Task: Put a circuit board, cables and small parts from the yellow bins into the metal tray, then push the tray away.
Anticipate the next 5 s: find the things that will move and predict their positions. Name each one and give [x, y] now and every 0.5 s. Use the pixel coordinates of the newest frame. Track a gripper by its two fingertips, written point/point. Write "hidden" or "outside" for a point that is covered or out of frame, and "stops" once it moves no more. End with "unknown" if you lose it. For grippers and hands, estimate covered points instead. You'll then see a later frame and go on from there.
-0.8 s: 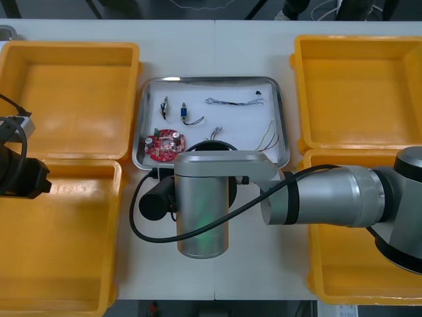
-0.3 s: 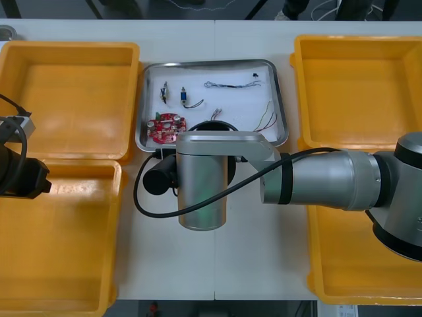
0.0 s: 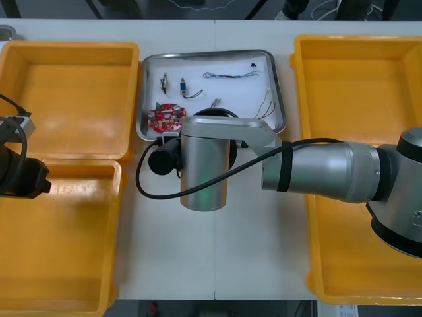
metal tray with electronic parts: [211, 94] [222, 77] [219, 69] [218, 64] [218, 61] stops
robot's right gripper: [215, 136]/[215, 132] [224, 119]/[224, 115] [218, 114]/[219, 110] [219, 105]/[219, 101] [218, 105]/[219, 93] [218, 107]/[223, 86] [230, 135]/[241, 113] [242, 138]/[259, 118] [284, 162]/[305, 147] [337, 165]/[362, 156] [376, 165]/[402, 159]

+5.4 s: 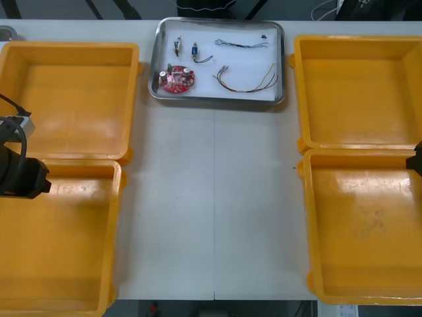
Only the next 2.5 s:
robot's right gripper: [408, 165]/outside [401, 170]/outside stops

